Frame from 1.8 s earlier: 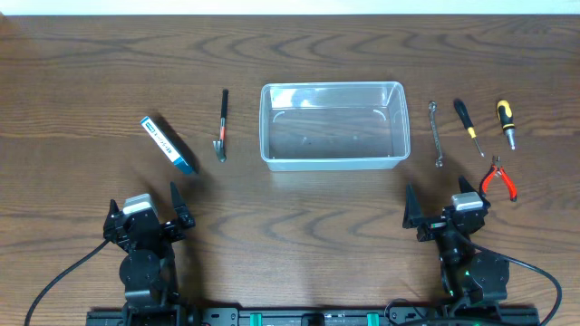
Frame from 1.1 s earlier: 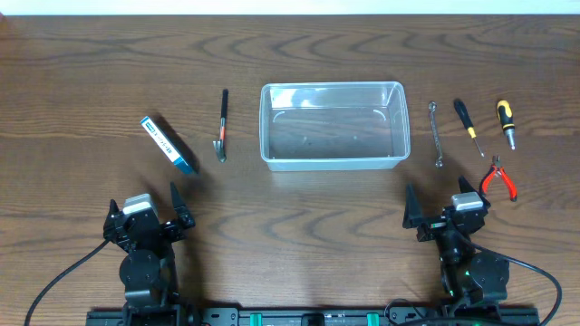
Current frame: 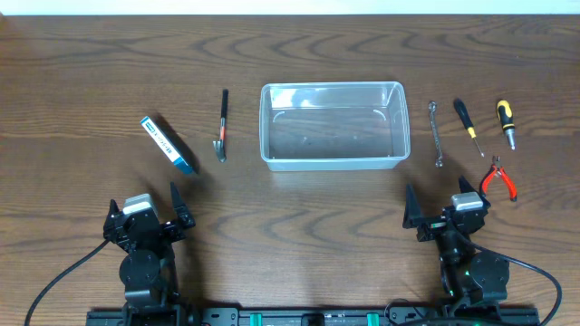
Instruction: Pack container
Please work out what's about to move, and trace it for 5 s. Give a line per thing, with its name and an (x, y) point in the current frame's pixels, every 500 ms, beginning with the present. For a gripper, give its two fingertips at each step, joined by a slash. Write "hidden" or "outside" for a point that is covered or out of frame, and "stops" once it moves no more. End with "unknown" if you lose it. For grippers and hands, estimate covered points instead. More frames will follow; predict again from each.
silver wrench: (436, 134) (436, 134) (436, 134) (436, 134) (436, 134) (436, 134) (436, 134) (436, 134) (436, 134) (436, 134) (442, 121)
robot's right gripper: (408, 185)/(457, 177) (409, 184)/(458, 176) (428, 161)/(483, 156) (456, 74)/(517, 69) (443, 103)/(490, 101) (438, 121)/(469, 119) (429, 127)/(456, 124) (420, 133)/(444, 128) (427, 131)/(438, 129) (433, 131)/(433, 131) (437, 125)/(437, 125)

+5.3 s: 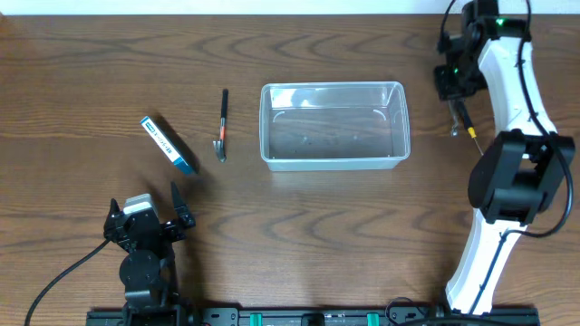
silver wrench: (450, 101) (397, 90) (351, 102) (336, 125) (333, 145) (332, 151) stops
robot's right gripper: (447, 93)/(447, 93) (403, 66)/(403, 66) (334, 96)/(334, 96) (327, 126)/(327, 126) (328, 150)/(328, 150) (324, 156)/(331, 140) (373, 80)/(397, 64) (478, 76)/(509, 71) (460, 107)/(486, 102) (452, 126)/(475, 120) (455, 128)/(479, 124)

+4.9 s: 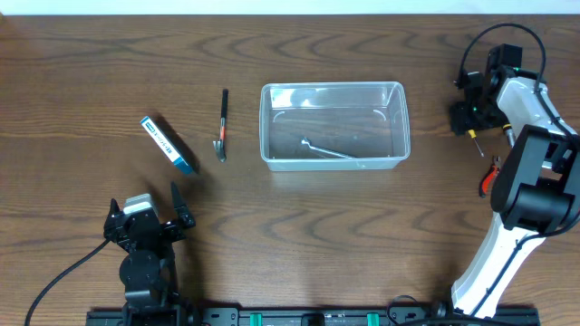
thin black-handled screwdriver: (469, 126) (470, 127) (466, 129) (467, 126) (443, 83) (429, 57) hidden (333, 147) (335, 153) (336, 159) (336, 160)
robot's right gripper: (454, 128)/(479, 123) (459, 127)/(472, 125) (463, 127)/(465, 127) (465, 124)/(467, 124) (461, 70)/(464, 69) (369, 56)/(371, 54) (327, 100)/(328, 98) (331, 146)/(332, 144) (332, 159)/(337, 147) (326, 133)/(336, 116) (422, 73)/(446, 65)

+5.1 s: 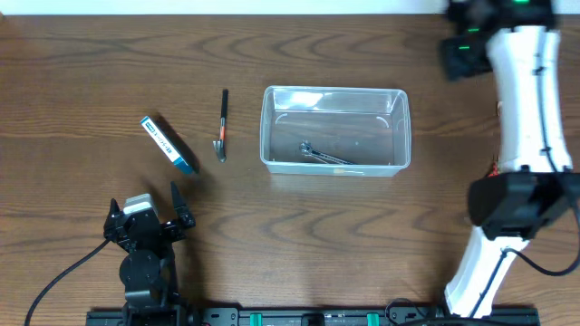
stubby yellow and black screwdriver: (507, 123) (507, 123) (507, 123) (507, 123) (507, 123) (503, 124) (498, 125) (494, 125) stops
robot's right gripper: (451, 72)/(477, 67) (513, 95)/(547, 95) (502, 120)/(536, 119) (501, 116)/(531, 112) (489, 124)/(518, 121) (492, 125)/(508, 123) (492, 126)/(503, 126) (490, 114)/(500, 113) (491, 99)/(515, 97) (491, 108)/(516, 106) (493, 105)/(518, 105)

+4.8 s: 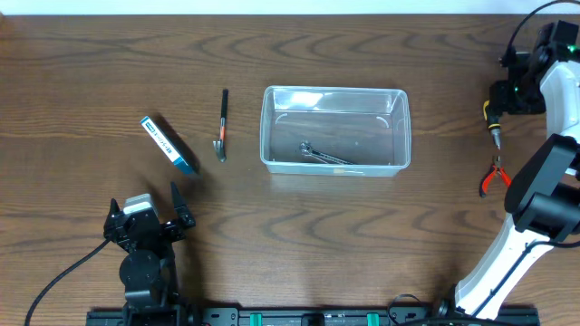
stubby yellow and black screwdriver: (493, 123) (493, 123) (493, 123) (491, 124) (490, 122) (493, 103) (440, 77) (367, 80) (342, 117) (343, 146) (343, 152)
robot's right gripper: (491, 108)/(516, 108) (483, 117)/(506, 117) (479, 122)/(500, 122) (482, 124)/(495, 124) (483, 125)/(492, 125) (489, 102)/(498, 102) (442, 62)/(451, 60) (351, 90)/(358, 85) (338, 122)/(342, 116) (346, 157)/(349, 152) (336, 130)/(355, 112)

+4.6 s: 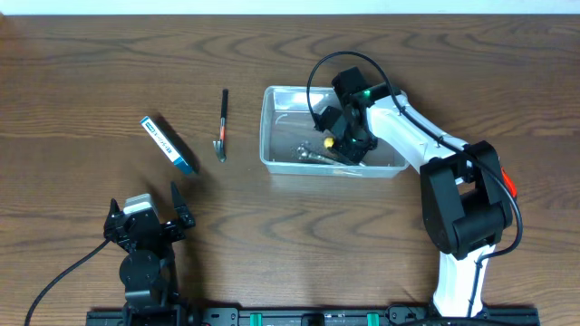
robot's right gripper: (342, 161)/(352, 147) (339, 118)/(361, 100) (412, 92)/(461, 89) (485, 83)/(548, 87) (473, 143)/(521, 153) (465, 159)/(510, 172) (468, 166)/(508, 183) (478, 163)/(516, 185) (469, 169)/(504, 189) (468, 171)/(494, 185) (477, 176)/(485, 181)

